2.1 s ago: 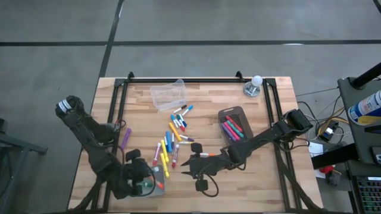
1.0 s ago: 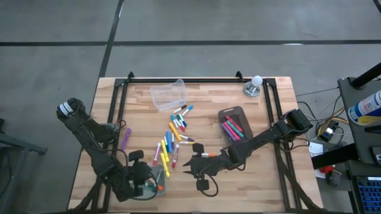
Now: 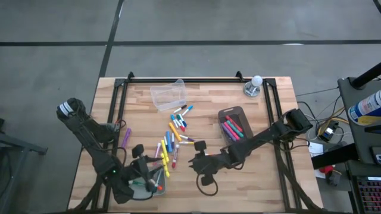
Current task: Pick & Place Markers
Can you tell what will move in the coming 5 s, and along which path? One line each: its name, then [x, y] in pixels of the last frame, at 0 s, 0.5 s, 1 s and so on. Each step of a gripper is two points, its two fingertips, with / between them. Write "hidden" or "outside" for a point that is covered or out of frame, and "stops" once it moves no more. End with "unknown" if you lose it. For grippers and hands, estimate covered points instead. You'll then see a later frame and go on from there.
red dry-erase marker: [176, 156] [176, 156] [176, 156] [176, 156] [176, 156] [177, 154] [179, 152] [182, 151] [185, 149] [182, 161] [179, 167]
yellow marker: [164, 151] [164, 151] [164, 151] [164, 151] [164, 151] [164, 151] [164, 147] [163, 141] stops
robot's left gripper: [163, 159]/[165, 165] [169, 175]/[168, 181] [168, 180]/[168, 187] [168, 180]/[168, 187] [168, 183]/[167, 190] [167, 186]/[166, 193] [167, 186]/[166, 192] [167, 185]/[166, 191] [168, 180]/[167, 186] [173, 160]/[174, 166] [175, 165]/[176, 171]
robot's right gripper: [189, 166]/[188, 162] [187, 156]/[185, 148] [186, 153]/[183, 146] [182, 153]/[178, 146] [177, 154]/[173, 148] [179, 155]/[175, 150] [186, 154]/[185, 152] [193, 152]/[193, 150] [195, 151]/[195, 149] [190, 164]/[189, 161] [185, 167]/[185, 164]

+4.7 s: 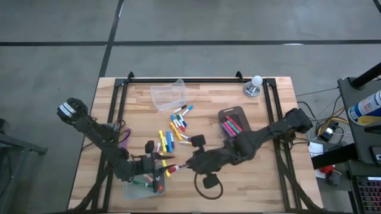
red dry-erase marker: [180, 167] [178, 167] [176, 168] [176, 168] [164, 175] [151, 180] [147, 179] stops
robot's left gripper: [174, 158]/[175, 164] [175, 164]/[175, 171] [176, 165]/[176, 172] [176, 166]/[176, 169] [168, 176]/[168, 179] [156, 180]/[156, 184] [146, 181]/[146, 184] [145, 179]/[145, 185] [149, 172]/[149, 180] [145, 137]/[147, 145] [134, 117]/[137, 125]
robot's right gripper: [188, 166]/[188, 163] [184, 168]/[183, 165] [183, 166]/[182, 163] [184, 168]/[183, 163] [191, 169]/[191, 162] [196, 168]/[195, 163] [197, 167]/[197, 163] [191, 156]/[191, 153] [188, 134]/[188, 131] [188, 116]/[188, 114] [186, 80]/[187, 78]

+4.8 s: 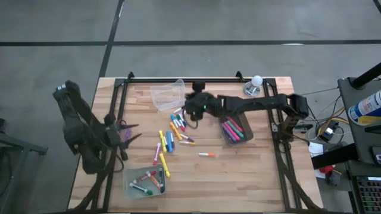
robot's left gripper: [138, 125]/[141, 133] [129, 107]/[132, 115] [126, 102]/[130, 109] [133, 114]/[136, 120] [143, 121]/[146, 126] [152, 127]/[156, 130] [134, 131]/[140, 134] [127, 133]/[133, 136] [129, 131]/[134, 135] [127, 131]/[130, 136] [124, 138]/[126, 144]
robot's right gripper: [186, 96]/[186, 94] [188, 68]/[189, 66] [184, 78]/[184, 77] [188, 117]/[187, 116] [191, 123]/[190, 121] [191, 122]/[190, 121] [195, 126]/[194, 124] [194, 125]/[193, 124] stops

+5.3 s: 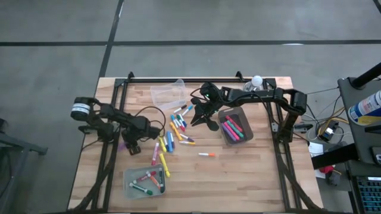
purple marker: [127, 143] [136, 143] [162, 131] [171, 125] [178, 121] [179, 119] hidden hidden hidden hidden [230, 123]
robot's left gripper: [127, 141]/[128, 146] [138, 141]/[138, 143] [162, 132]/[163, 133] [173, 128]/[174, 129] [180, 125]/[180, 126] [182, 120]/[183, 122] [181, 114]/[183, 119] [182, 111]/[185, 117] [185, 112]/[187, 119] stops
robot's right gripper: [192, 126]/[191, 124] [191, 126]/[190, 124] [191, 127]/[190, 125] [185, 126]/[182, 120] [181, 125]/[178, 117] [180, 122]/[178, 118] [181, 120]/[181, 118] [200, 111]/[200, 109] [224, 117]/[226, 115] [228, 121]/[230, 119] [222, 119]/[225, 113]

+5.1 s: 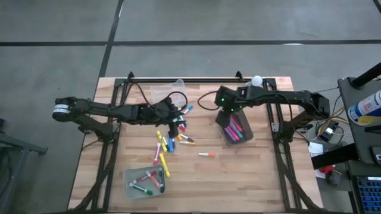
yellow marker: [162, 141] [162, 141] [162, 141] [162, 141] [162, 141] [165, 139] [171, 136] [180, 123] [188, 116] [192, 114] [194, 114]
thick blue marker: [170, 141] [170, 141] [170, 141] [170, 141] [170, 141] [174, 139] [180, 134] stops
white marker with blue cap: [173, 141] [173, 141] [173, 141] [173, 141] [173, 141] [174, 137] [176, 130] stops
white marker with blue cap: [167, 144] [167, 144] [167, 144] [167, 144] [167, 144] [169, 140] [174, 134] stops
robot's left gripper: [184, 113]/[186, 120] [169, 123]/[170, 130] [159, 127]/[158, 133] [159, 127]/[157, 133] [162, 132]/[159, 137] [162, 135]/[160, 137] [166, 131]/[165, 133] [173, 121]/[173, 123] [182, 112]/[182, 115] stops
robot's right gripper: [219, 116]/[221, 110] [206, 110]/[208, 104] [206, 111]/[208, 106] [206, 110]/[207, 105] [204, 109]/[206, 105] [204, 109]/[205, 105] [204, 109]/[205, 105] [206, 118]/[206, 114] [198, 124]/[198, 119] [193, 119]/[193, 110] [193, 119]/[193, 113]

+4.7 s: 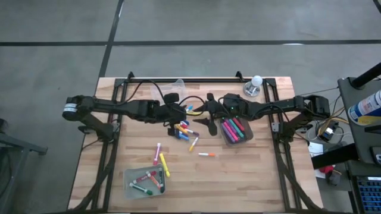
yellow marker: [192, 114] [195, 114] [198, 114] [206, 114] [233, 115] [236, 116] [235, 120] [234, 123] stops
robot's left gripper: [184, 111]/[184, 114] [184, 111]/[184, 113] [184, 110]/[185, 114] [182, 105]/[183, 112] [181, 105]/[182, 112] [179, 106]/[179, 113] [176, 112]/[176, 119] [166, 132]/[165, 138] [157, 140]/[160, 144] [158, 142]/[162, 146] [158, 144]/[162, 147]
robot's right gripper: [193, 120]/[193, 111] [193, 117]/[193, 114] [194, 117]/[194, 115] [205, 116]/[206, 113] [230, 117]/[232, 115] [233, 118]/[235, 116] [230, 118]/[235, 113] [218, 114]/[222, 107] [213, 110]/[217, 102] stops

